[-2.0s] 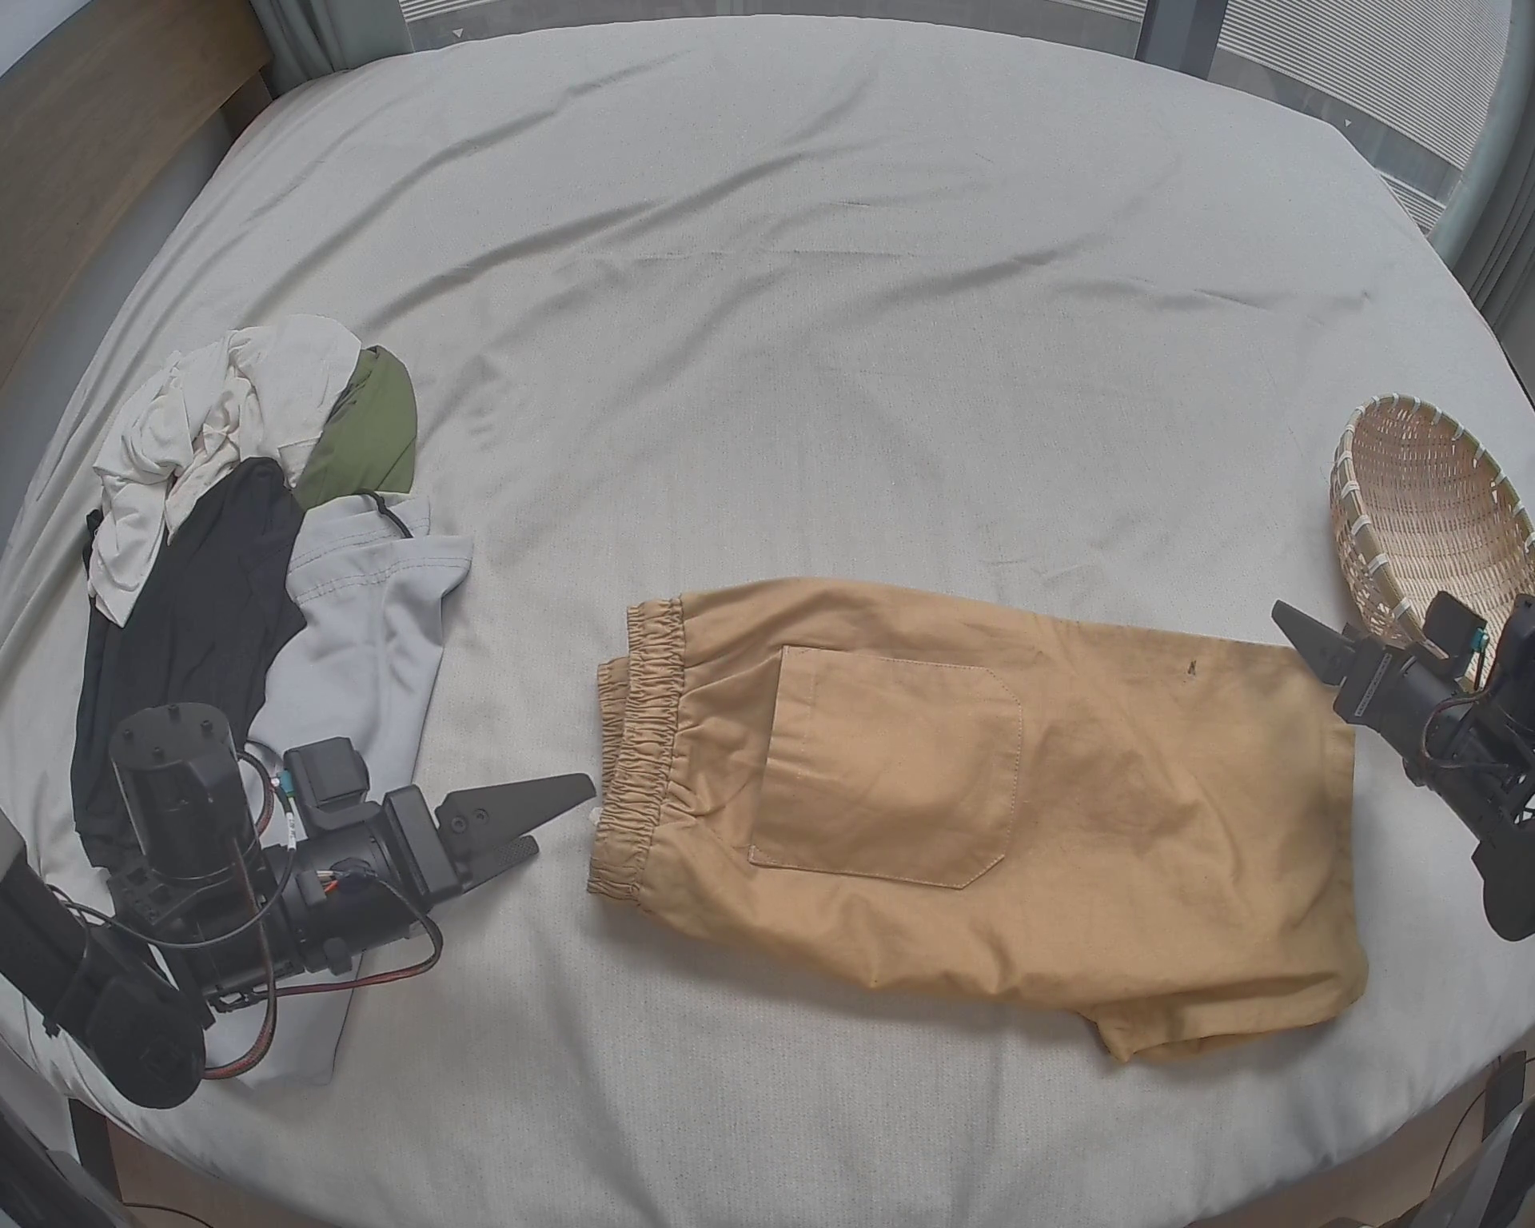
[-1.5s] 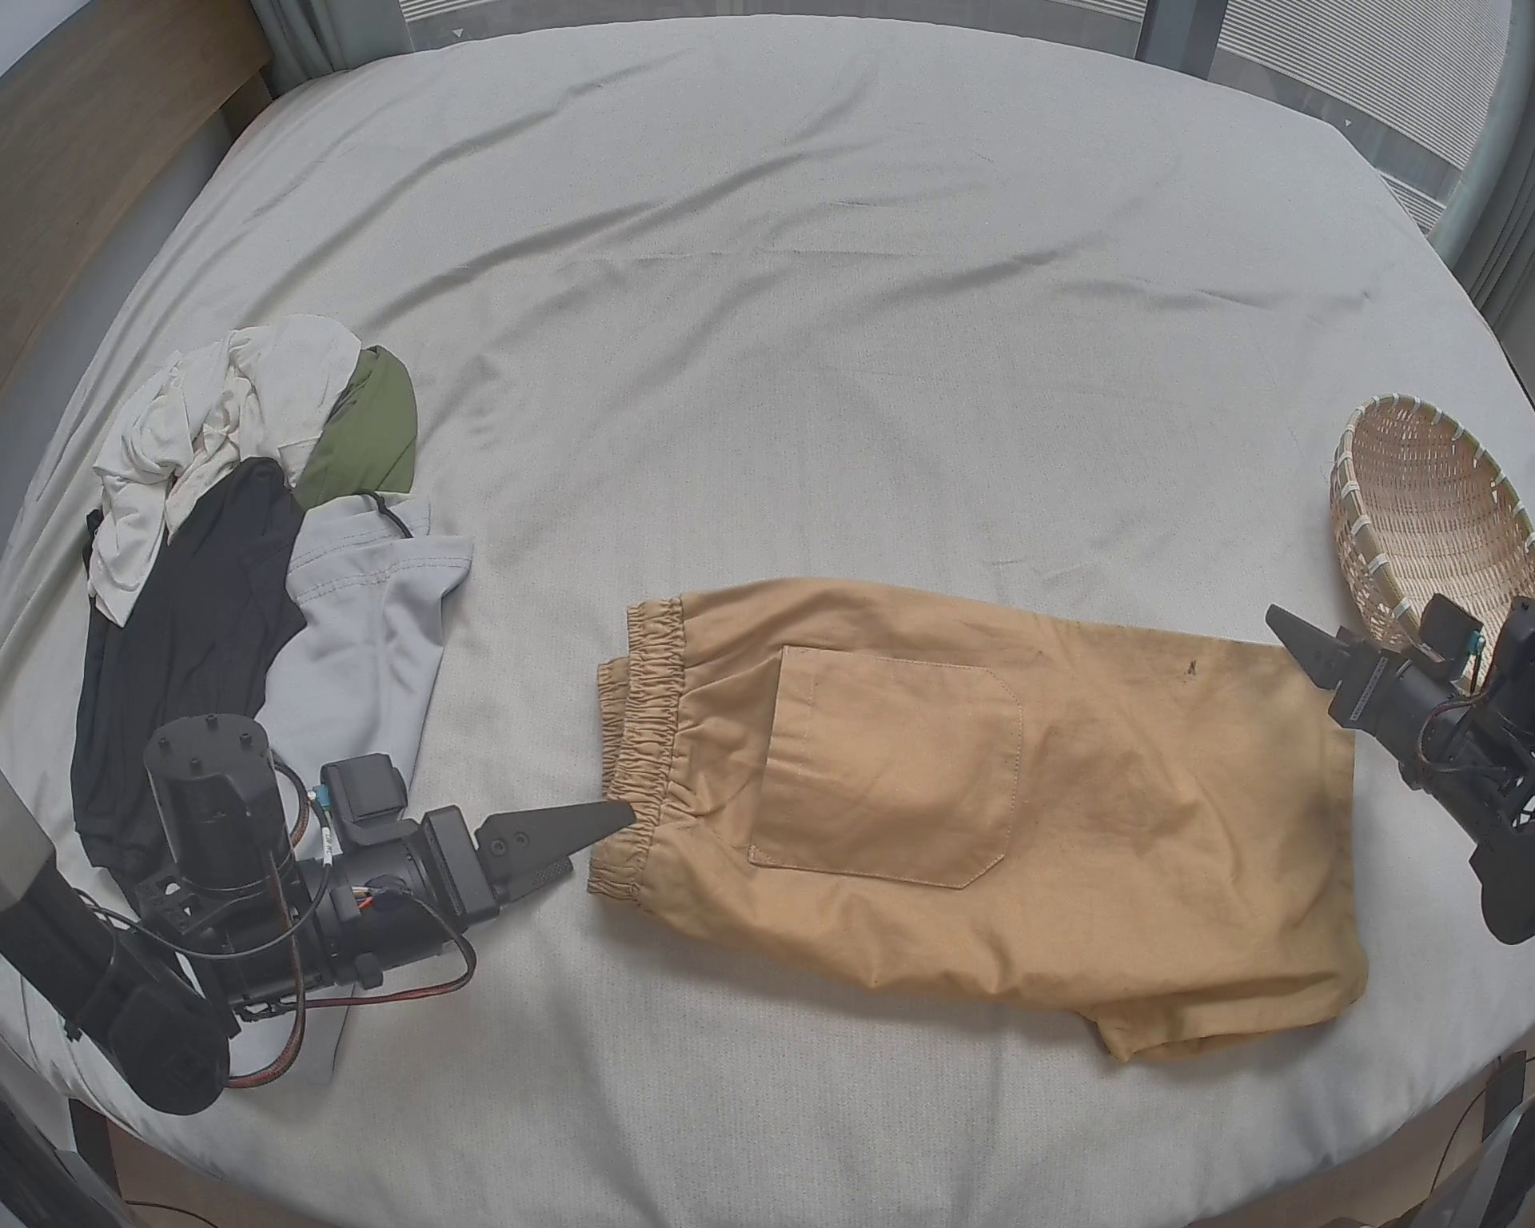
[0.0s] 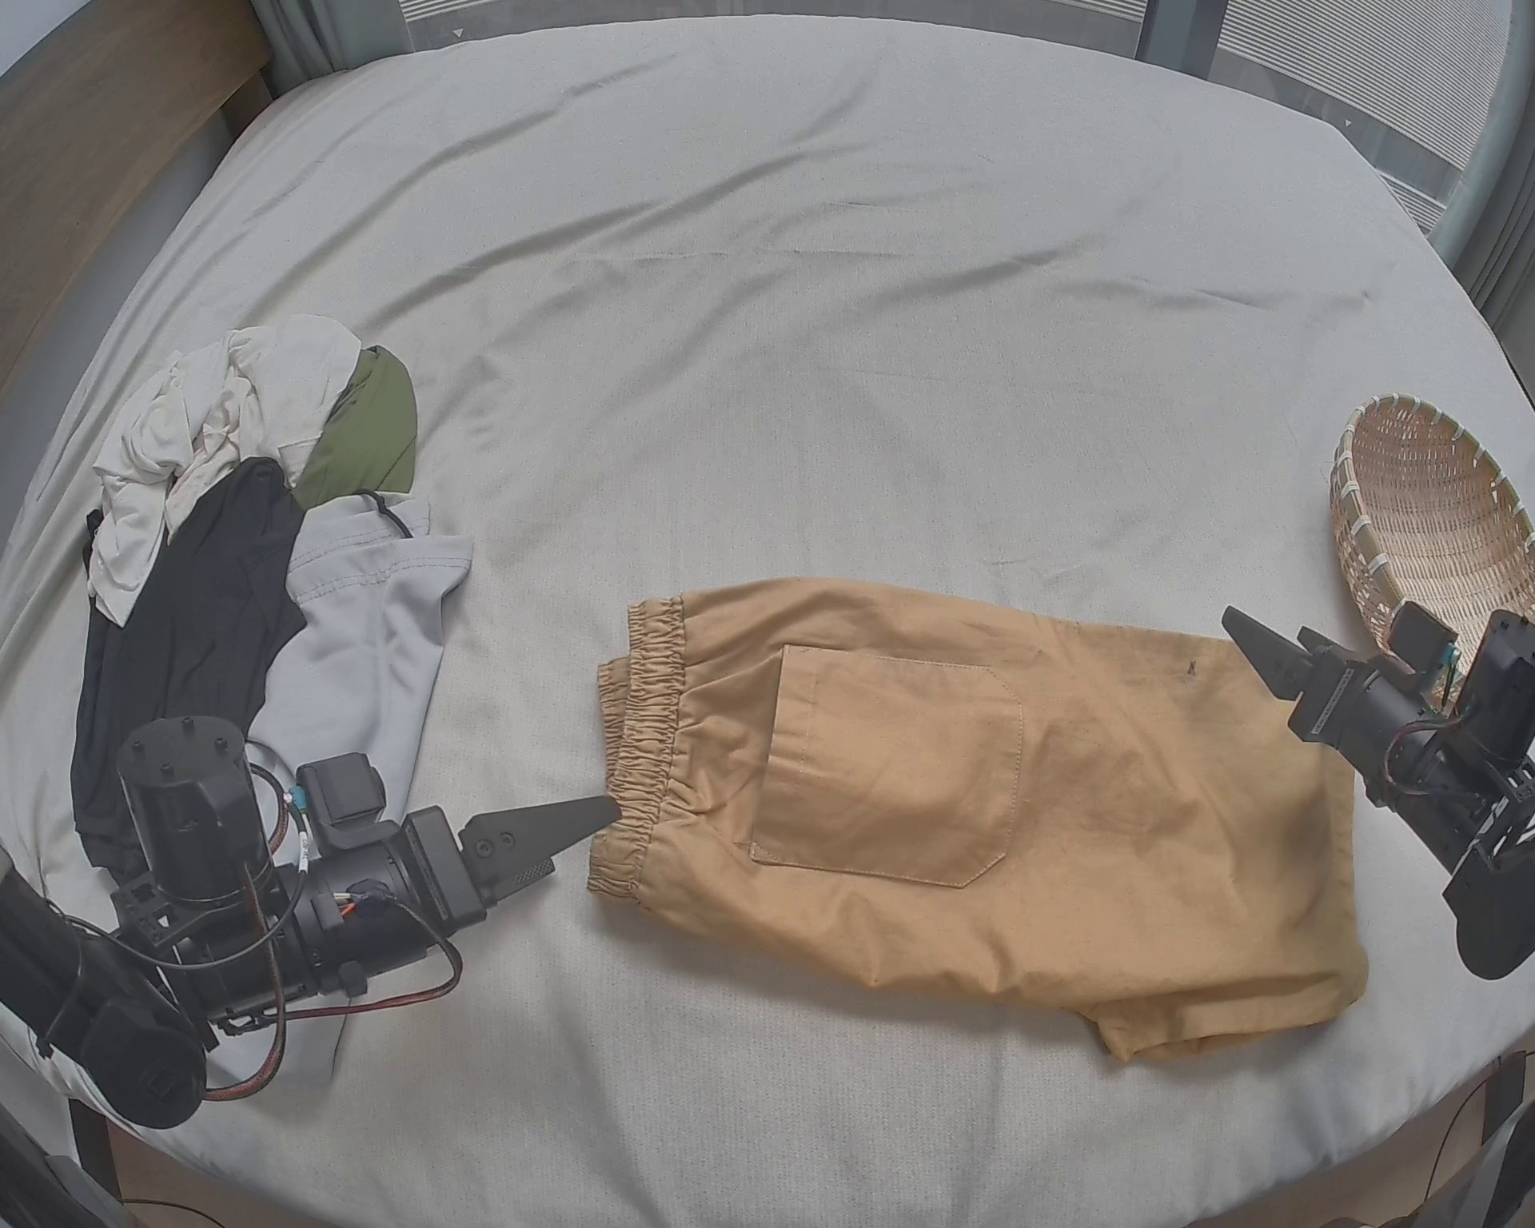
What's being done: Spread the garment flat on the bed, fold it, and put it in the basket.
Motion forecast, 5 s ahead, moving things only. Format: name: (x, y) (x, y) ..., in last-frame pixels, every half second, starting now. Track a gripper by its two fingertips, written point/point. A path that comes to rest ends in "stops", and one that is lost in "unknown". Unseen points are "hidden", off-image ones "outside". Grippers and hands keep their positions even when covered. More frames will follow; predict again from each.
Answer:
tan shorts: (988, 808) (988, 808) (988, 808) (988, 808) (988, 808) (980, 808) (869, 810) (729, 810) (767, 799) (852, 811) (899, 833)
robot's left gripper: (549, 859)/(613, 811) (563, 863)/(630, 816) (613, 825)/(686, 776) (597, 809)/(677, 762) (624, 776)/(708, 729) (672, 767)/(683, 760) (512, 770)/(521, 759) (330, 693)/(336, 680) (530, 704)/(539, 694) (802, 715)/(821, 707) (904, 738)/(926, 731)

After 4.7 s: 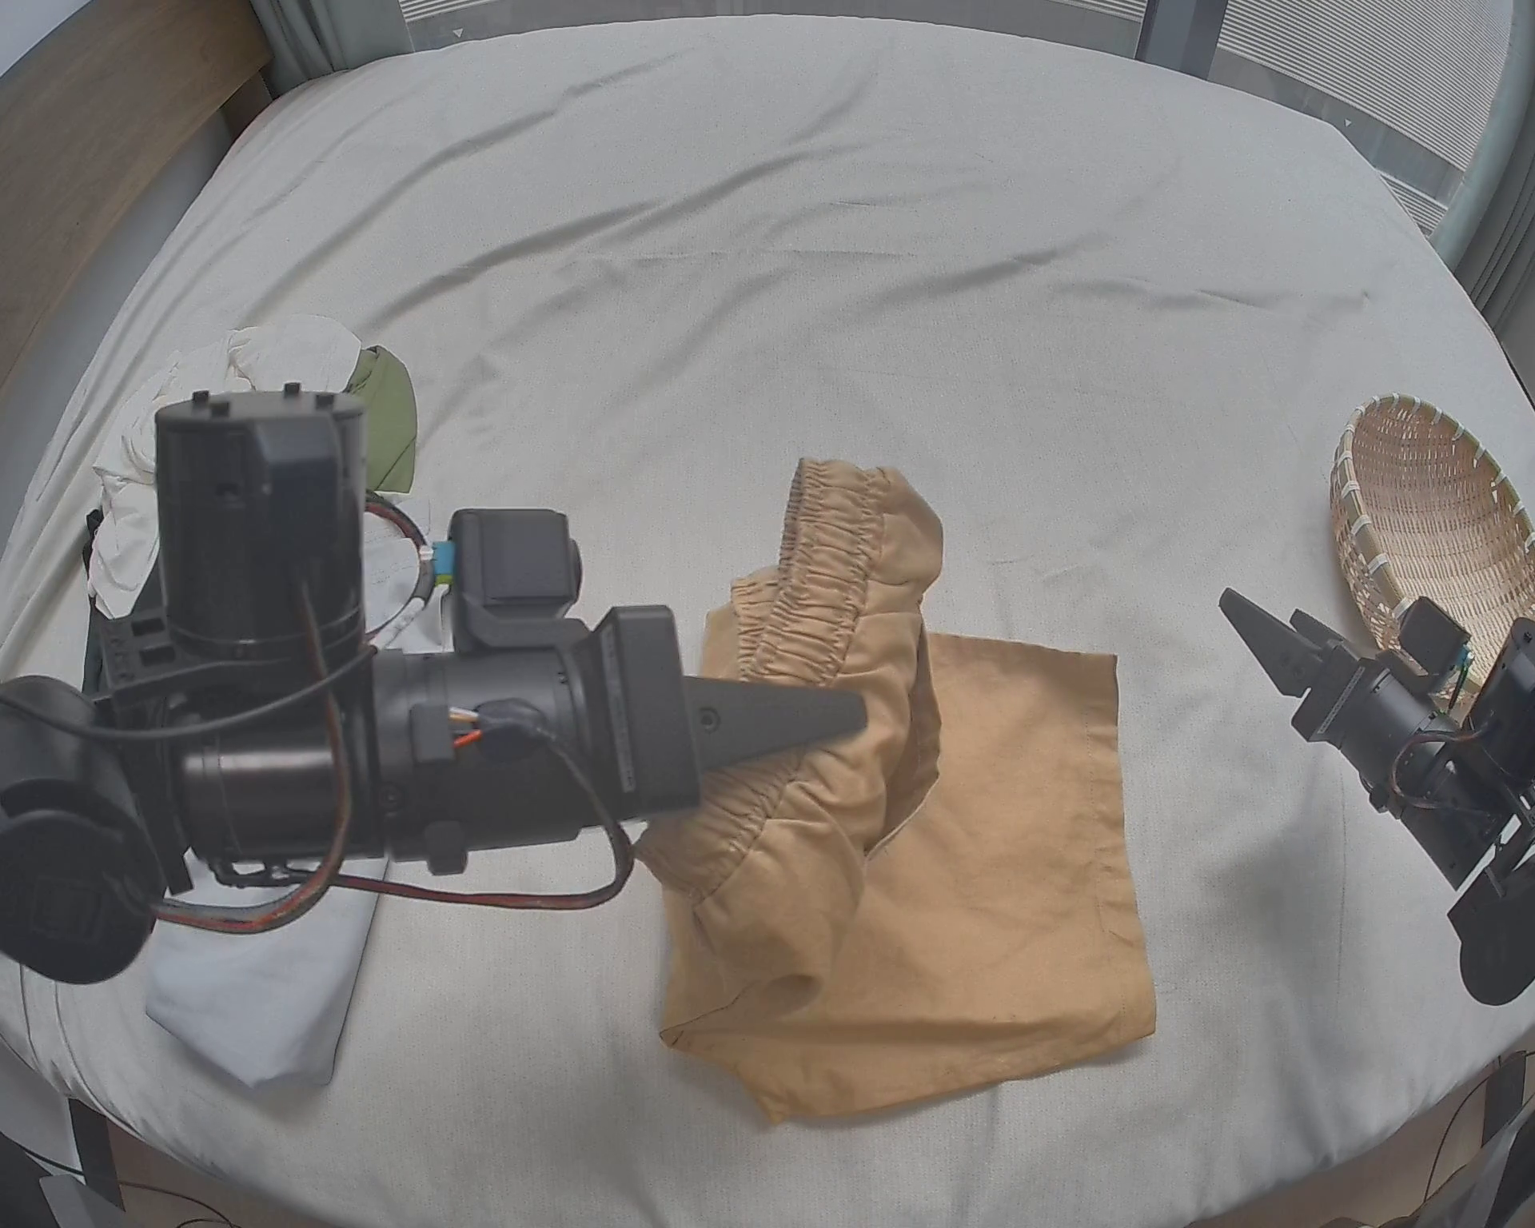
tan shorts: (892, 820) (903, 842) (914, 863) (914, 863) (914, 863) (912, 863) (960, 827) (1042, 766) (1152, 596) (1287, 418) (1421, 359)
robot's left gripper: (850, 714)/(870, 706) (908, 748)/(987, 721) (852, 755)/(1005, 681) (604, 784)/(708, 710) (520, 821)/(600, 759) (461, 840)/(521, 782) (432, 862)/(479, 807) (429, 873)/(473, 822) (432, 898)/(474, 856) stops
robot's right gripper: (1236, 585)/(1303, 607) (1240, 579)/(1306, 602) (1227, 603)/(1290, 630) (1174, 733)/(1237, 749) (1113, 841)/(1181, 842) (1034, 887)/(1110, 878) (1029, 841)/(1049, 843) (1149, 736)/(1152, 739) (1257, 493)/(1260, 504) (1380, 238)/(1386, 255) (1516, 216)/(1524, 232)

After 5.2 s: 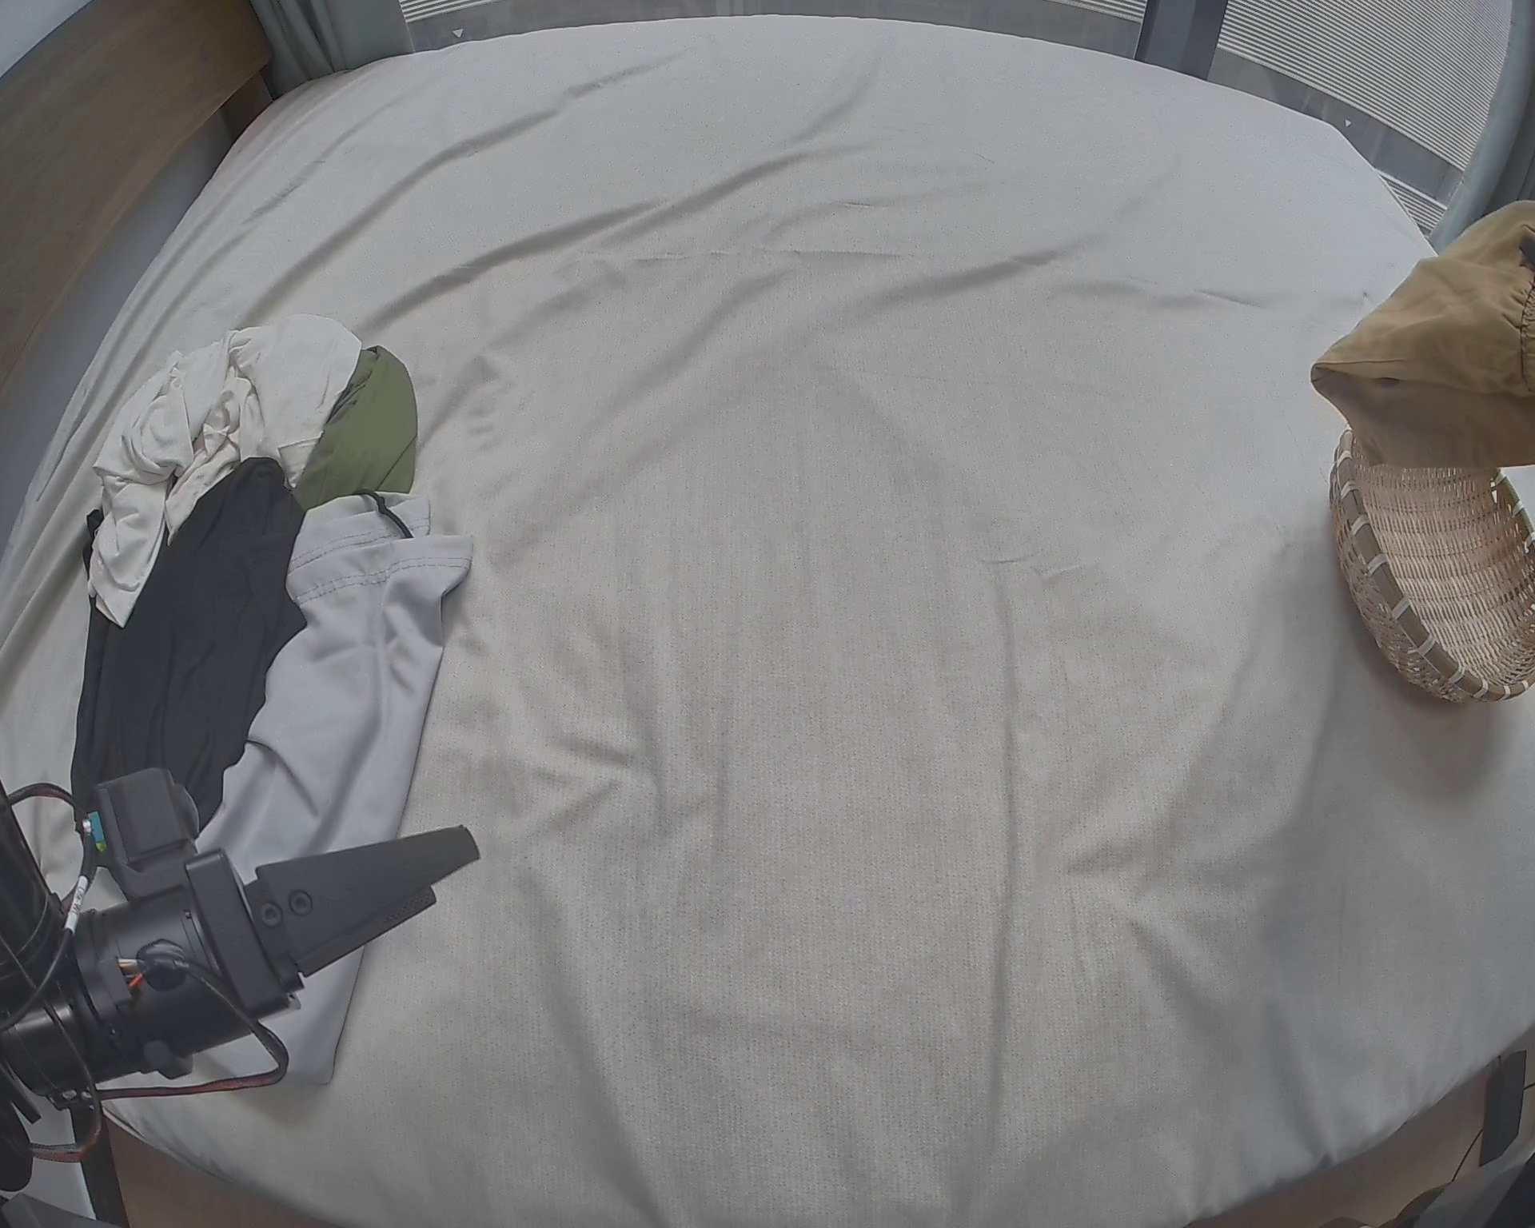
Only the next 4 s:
tan shorts: (1473, 355) (1474, 409) (1474, 463) (1474, 513) (1471, 545) stops
robot's left gripper: (427, 889)/(465, 847) (427, 897)/(464, 859) (420, 899)/(451, 865) (417, 891)/(446, 857) (424, 888)/(454, 864) (317, 844)/(291, 845) (167, 975)/(153, 1066) (153, 1058)/(240, 1155) (74, 1029)/(186, 1096)
robot's right gripper: (1529, 240)/outside (1523, 266)/(1532, 281) outside (1510, 429)/outside outside (1507, 533)/outside (1493, 967)/outside (1456, 1009)/outside (1448, 1029)/(1525, 958)

